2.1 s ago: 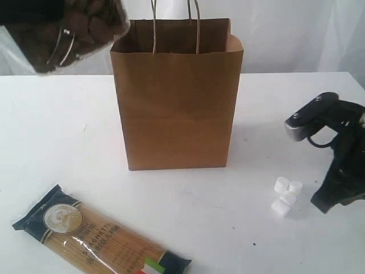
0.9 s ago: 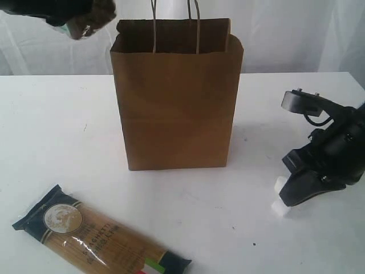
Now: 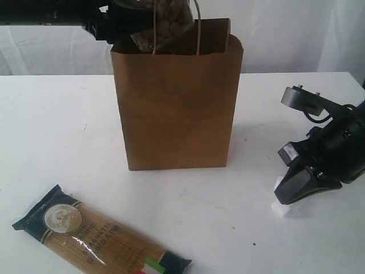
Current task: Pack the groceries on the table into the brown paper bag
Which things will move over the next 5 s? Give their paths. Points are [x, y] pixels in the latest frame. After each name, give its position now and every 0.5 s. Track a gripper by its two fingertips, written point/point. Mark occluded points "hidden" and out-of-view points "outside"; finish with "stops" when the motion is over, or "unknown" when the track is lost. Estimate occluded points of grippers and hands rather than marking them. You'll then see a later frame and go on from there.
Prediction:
clear nut jar with gold lid: [154, 9] [157, 21] [159, 24] [158, 23] [156, 23] [158, 24] [160, 25] [163, 26] [159, 36] [157, 40] [156, 42]
robot's left gripper: outside/[156, 13] [137, 17]/[159, 39] [140, 20]/[160, 41] [138, 20]/[160, 41] [144, 23]/[162, 46] [148, 23]/[164, 50] [147, 22]/[165, 51] outside/[163, 21] [137, 6]/[159, 39] [137, 8]/[159, 38] [137, 4]/[160, 35]

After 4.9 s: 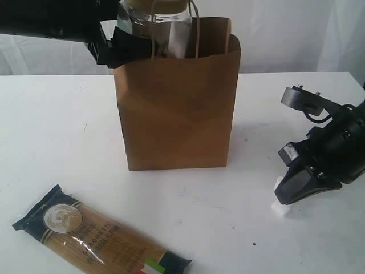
clear nut jar with gold lid: [156, 43] [155, 43] [159, 51] [156, 45] [159, 42] [160, 49] [163, 60] stops
robot's left gripper: [135, 13]/[157, 44] [130, 18]/[158, 37] [140, 35]/[159, 61] [133, 5]/[159, 36] [140, 4]/[162, 39] [138, 2]/[161, 38] outside/[165, 33] outside/[156, 6] outside outside outside
robot's right gripper: [280, 200]/[280, 200] [280, 199]/[280, 199] outside outside outside outside [154, 3]/[154, 3] outside outside outside outside

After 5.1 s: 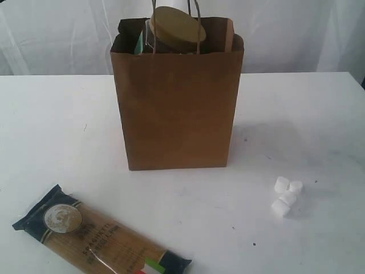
spaghetti packet: [102, 241] [102, 241] [102, 241] [102, 241] [102, 241] [102, 241] [100, 239] [106, 239] [111, 240] [125, 236] [131, 239]
robot's left gripper: outside [24, 28]/[25, 28] outside outside outside outside stops
robot's right gripper: outside [256, 117]/[256, 117] [121, 209]/[121, 209] outside/[116, 236] outside/[111, 227] outside/[128, 230] [109, 271]/[125, 241] [120, 261]/[131, 236] [119, 256]/[131, 231] [134, 244]/[145, 222] [142, 252]/[151, 230]

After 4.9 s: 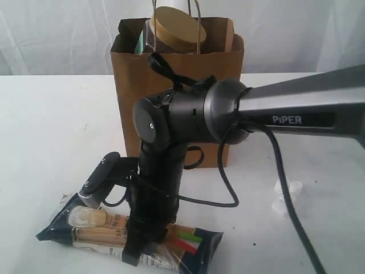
spaghetti packet: [131, 238] [128, 242] [128, 236] [128, 227] [154, 179] [198, 106] [242, 32] [258, 2] stops
robot's right gripper: [142, 251]/[152, 229] [121, 251]/[139, 213] [115, 254]/[126, 233] [124, 231]/[129, 219] [117, 178]/[124, 167] [125, 73]/[134, 64] outside outside outside outside outside

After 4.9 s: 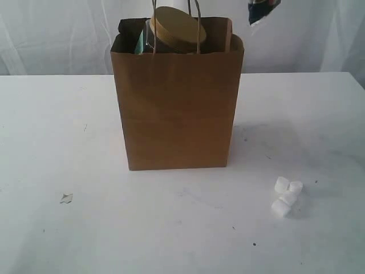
clear nut jar with gold lid: [165, 60] [165, 60] [165, 60] [165, 60] [165, 60] [166, 62] [166, 63] [166, 63] [166, 64] [160, 67] [156, 66]
spaghetti packet: [262, 0] [241, 0] [225, 0] [229, 0] [223, 0] [222, 1] [225, 6] [221, 13] [220, 17] [202, 45] [192, 51]

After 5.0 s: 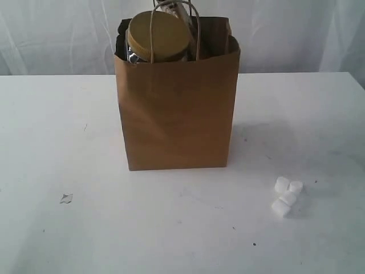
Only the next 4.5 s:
white marshmallow: [282, 185] [282, 185] [282, 185] [282, 185] [282, 185] [282, 185] [282, 176] [286, 129] hidden hidden
robot's right gripper: outside [320, 26]/[336, 22] [319, 107]/[341, 108] [279, 166]/[298, 159] [276, 180]/[293, 171] [277, 187]/[291, 179] [281, 180]/[286, 178] [290, 125]/[293, 124] outside outside

